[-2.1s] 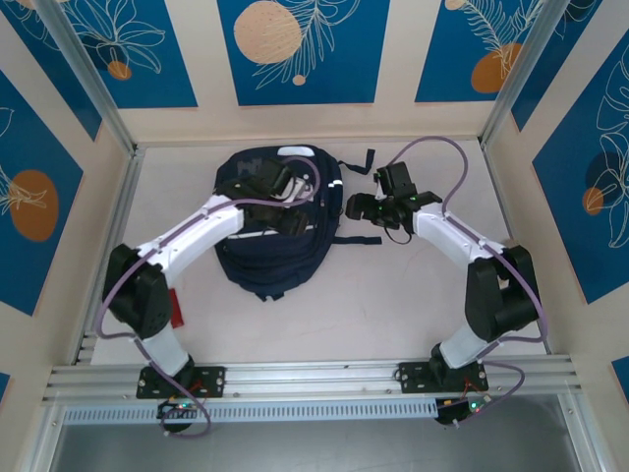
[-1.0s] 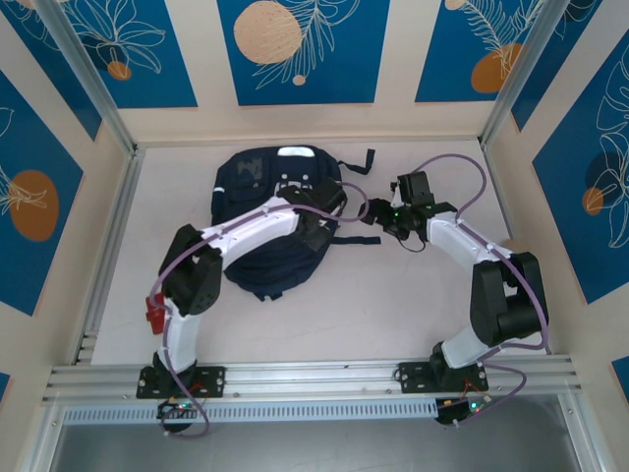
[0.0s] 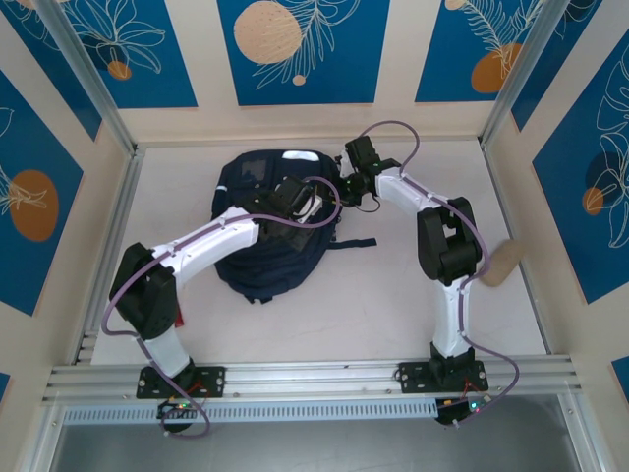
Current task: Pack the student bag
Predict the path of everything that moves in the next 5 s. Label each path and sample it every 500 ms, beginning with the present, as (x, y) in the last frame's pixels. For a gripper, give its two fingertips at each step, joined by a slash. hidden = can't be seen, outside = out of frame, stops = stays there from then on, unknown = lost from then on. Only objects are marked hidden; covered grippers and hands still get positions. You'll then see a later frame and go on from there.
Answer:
navy blue backpack: (276, 221) (277, 221) (280, 222) (281, 222) (281, 222) (282, 222) (287, 219) (299, 215) stops
left gripper: (303, 247)/(308, 240) (303, 247)/(308, 240) (304, 248)/(309, 241) (305, 248)/(310, 241) (305, 248)/(310, 241) (305, 242)/(310, 235) (311, 233)/(315, 224) (309, 227)/(315, 215) (312, 247)/(320, 236) (312, 240)/(316, 233) (313, 231)/(316, 225)
right gripper: (328, 187)/(336, 205) (330, 192)/(334, 202) (333, 194)/(336, 202) (333, 195)/(335, 202) (331, 196)/(333, 203) (324, 219)/(325, 223) (325, 230)/(326, 235) (350, 209)/(350, 214) (354, 205)/(354, 209) (351, 209)/(351, 214) (332, 227)/(332, 232)

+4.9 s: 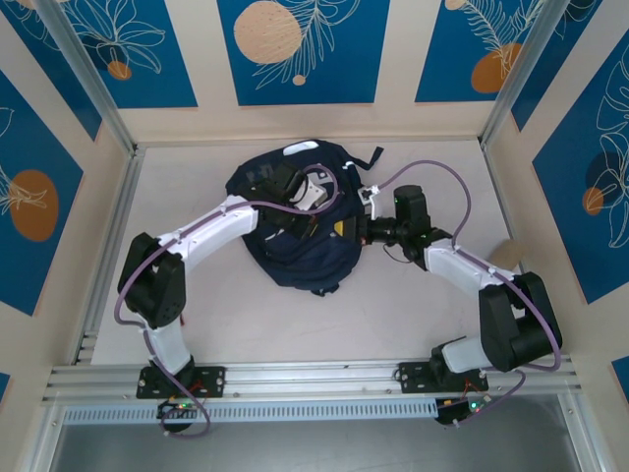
left gripper: (313, 233)/(316, 227) (313, 225)/(316, 219) (311, 221)/(314, 215) (308, 224)/(312, 217) (297, 245)/(299, 232) (293, 254)/(293, 240) (292, 253)/(291, 244) (292, 252)/(291, 246) (283, 255)/(282, 249) (268, 258)/(268, 252) (261, 254)/(261, 244)
right gripper: (334, 225)/(334, 230) (322, 234)/(322, 239) (326, 225)/(341, 238) (322, 209)/(345, 228) (304, 204)/(325, 220) (297, 204)/(317, 218) (296, 205)/(316, 218) (296, 206)/(316, 218) (302, 206)/(322, 219) (312, 207)/(331, 221) (324, 209)/(346, 224)

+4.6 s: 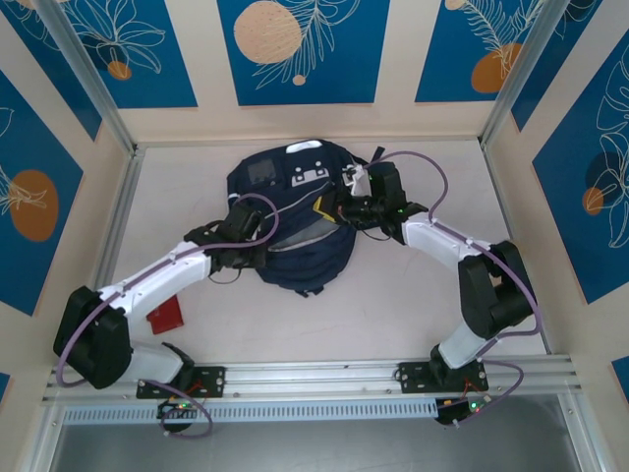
tan oblong case: (501, 263) (501, 263) (501, 263) (501, 263) (501, 263) (497, 260) (487, 250) (425, 217) (409, 213) (394, 208) (395, 207)
left gripper: (265, 259)/(265, 253) (260, 253)/(259, 242) (255, 247)/(254, 231) (248, 235)/(247, 218) (250, 227)/(249, 209) (252, 226)/(251, 208) (253, 226)/(252, 208) (289, 231)/(293, 215) (299, 242)/(307, 230) (309, 254)/(320, 244) (305, 253)/(315, 246)
right gripper: (313, 207)/(333, 221) (327, 210)/(349, 225) (340, 212)/(365, 228) (428, 217)/(456, 244) (464, 235)/(484, 258) (469, 250)/(486, 266) (462, 248)/(482, 265) (399, 227)/(421, 236) (387, 226)/(410, 233) (375, 224)/(399, 229) (376, 223)/(400, 228)

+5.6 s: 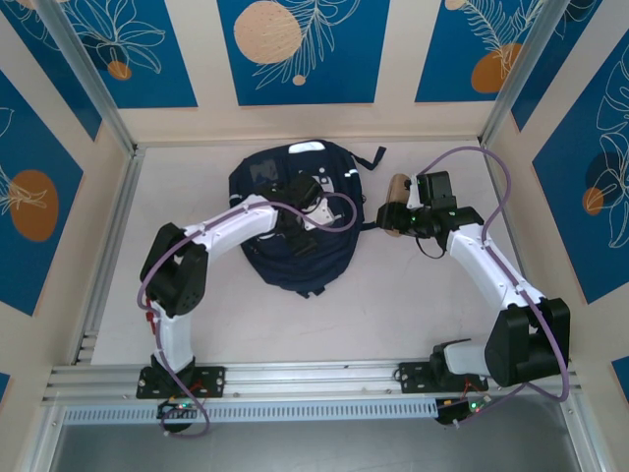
navy blue backpack: (298, 213) (297, 210) (301, 209) stops
tan oblong case: (396, 206) (395, 206) (355, 215) (320, 202) (312, 195) (306, 202) hidden hidden hidden hidden hidden
left gripper: (302, 253)/(310, 248) (298, 231)/(305, 226) (299, 210)/(304, 203) (304, 196)/(308, 189) (306, 190)/(309, 182) (306, 189)/(309, 181) (309, 186)/(312, 178) (316, 190)/(319, 179) (310, 211)/(313, 197) (278, 249)/(279, 234) (279, 256)/(282, 245)
right gripper: (377, 222)/(401, 227) (377, 223)/(400, 228) (340, 230)/(363, 235) (311, 210)/(333, 219) (309, 198)/(328, 212) (310, 201)/(329, 215) (311, 204)/(325, 215) (337, 218)/(356, 236) (352, 217)/(379, 238) (319, 215)/(349, 232) (309, 215)/(343, 234)

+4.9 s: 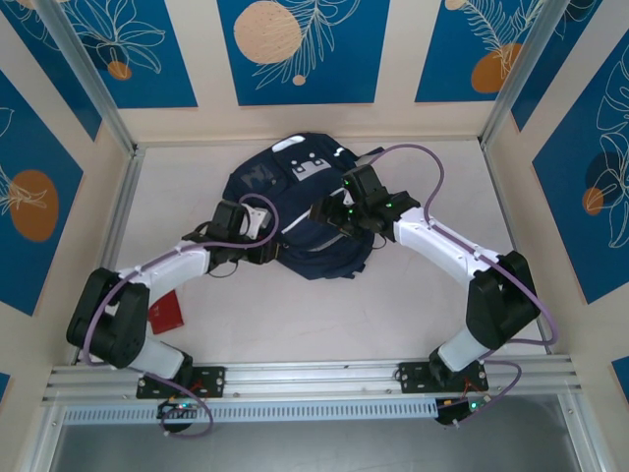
navy blue backpack: (304, 206) (304, 206) (302, 206) (300, 206) (298, 206) (292, 207) stops
left gripper: (278, 257)/(282, 245) (280, 255)/(282, 248) (283, 257)/(284, 250) (285, 259)/(287, 252) (288, 261)/(289, 254) (313, 263)/(316, 256) (292, 242)/(291, 226) (278, 246)/(285, 228) (265, 251)/(279, 230) (252, 256)/(273, 232) (257, 262)/(280, 237)
right gripper: (310, 215)/(343, 234) (309, 215)/(341, 234) (312, 218)/(338, 235) (315, 221)/(336, 237) (318, 223)/(333, 238) (319, 227)/(339, 245) (318, 238)/(323, 249) (311, 245)/(316, 256) (303, 252)/(308, 264) (295, 259)/(300, 271) (287, 259)/(292, 270)

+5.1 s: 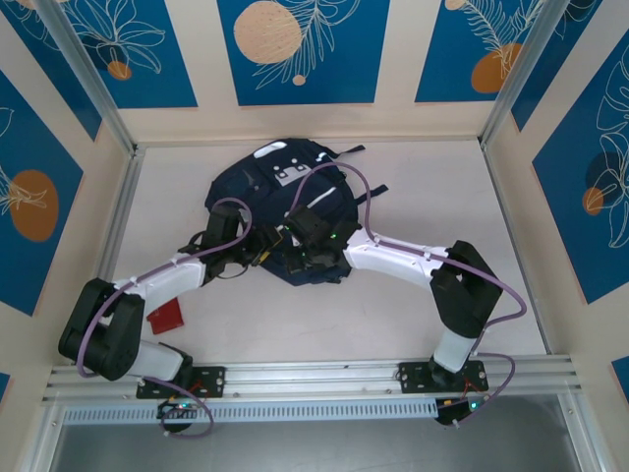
navy blue backpack: (287, 208) (286, 208) (267, 211) (255, 217) (255, 218) (254, 219) (253, 221) (263, 226) (280, 235) (276, 237) (275, 237)
left gripper: (258, 264)/(281, 238) (269, 250)/(278, 242) (230, 251)/(242, 239) (218, 261)/(238, 236) (222, 262)/(241, 239) (227, 251)/(235, 244) (226, 251)/(233, 245) (232, 247)/(235, 237) (244, 239)/(241, 225) (291, 256)/(293, 241) (286, 271)/(308, 268)
right gripper: (286, 260)/(290, 269) (324, 248)/(327, 258) (288, 244)/(292, 254) (249, 251)/(254, 261) (254, 250)/(259, 259) (278, 244)/(282, 251) (289, 235)/(292, 241) (307, 233)/(310, 240) (330, 237)/(333, 244) (320, 244)/(325, 252) (323, 243)/(328, 250)

